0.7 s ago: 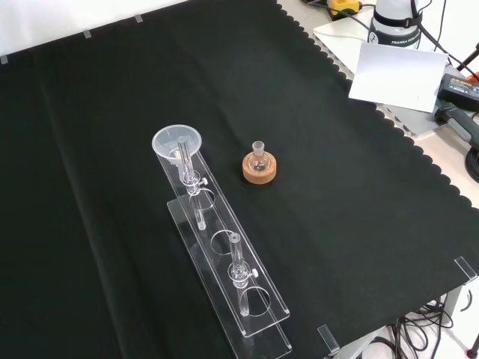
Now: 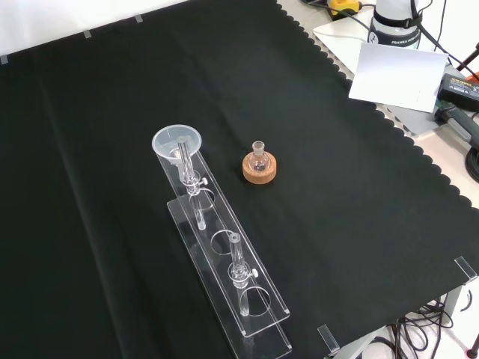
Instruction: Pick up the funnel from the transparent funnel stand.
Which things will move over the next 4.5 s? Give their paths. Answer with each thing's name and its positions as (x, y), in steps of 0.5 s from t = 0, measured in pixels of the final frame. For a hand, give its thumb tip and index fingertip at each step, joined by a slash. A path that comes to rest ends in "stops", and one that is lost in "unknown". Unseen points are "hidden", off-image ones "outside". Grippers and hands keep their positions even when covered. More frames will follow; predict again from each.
white five-fingered robot hand: outside outside outside (210, 22)/(144, 9) (206, 64)/(139, 50) (208, 93)/(140, 85) (211, 122)/(141, 121) (211, 144)/(142, 149) (210, 152)/(140, 158) (210, 150)/(145, 152)

